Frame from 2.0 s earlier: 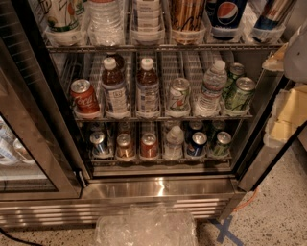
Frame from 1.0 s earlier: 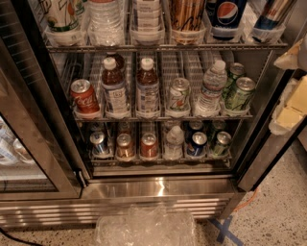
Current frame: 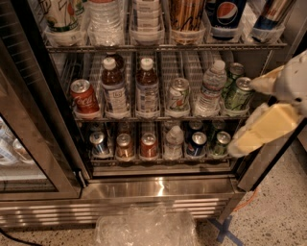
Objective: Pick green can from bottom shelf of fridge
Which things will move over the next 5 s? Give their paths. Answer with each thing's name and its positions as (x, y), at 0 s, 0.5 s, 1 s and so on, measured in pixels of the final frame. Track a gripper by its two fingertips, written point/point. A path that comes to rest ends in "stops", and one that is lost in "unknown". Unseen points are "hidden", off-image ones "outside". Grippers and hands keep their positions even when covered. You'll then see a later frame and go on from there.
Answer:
robot gripper: (231, 152)/(250, 84) (212, 163)/(239, 97) (194, 173)/(228, 110) (175, 188)/(215, 130) (154, 214)/(201, 166) (148, 210)/(202, 178) (155, 203)/(211, 185) (157, 201)/(211, 184) (163, 193)/(215, 179) (167, 182)/(220, 173) (174, 170)/(225, 168)

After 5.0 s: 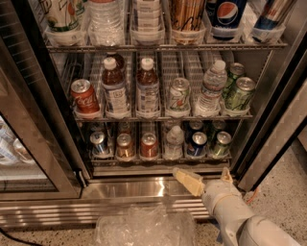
robot gripper: (174, 170)/(225, 168) (176, 169)/(225, 168) (183, 165)/(224, 169) (188, 163)/(227, 166) (194, 162)/(225, 166) (200, 160)/(223, 163) (204, 156)/(225, 158) (207, 149)/(228, 151) (209, 145)/(229, 147) (209, 142)/(230, 144) (209, 141)/(231, 143)

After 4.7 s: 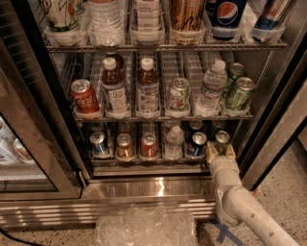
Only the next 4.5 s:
green can: (220, 143) (221, 142) (222, 142) (222, 142) (222, 142) (222, 140) (222, 136) (222, 135) (224, 144) (225, 152)
green can: (215, 131) (215, 131) (215, 131) (215, 131) (215, 131) (215, 131) (215, 131) (215, 132) (218, 138) (220, 143)
robot gripper: (209, 142)/(230, 144) (210, 141)/(232, 143) (210, 140)/(233, 142) (211, 139)/(233, 142) (212, 138)/(234, 141) (212, 136)/(234, 139) (212, 131)/(235, 134) (211, 131)/(236, 133) (212, 141)/(237, 143) (213, 149)/(239, 149)

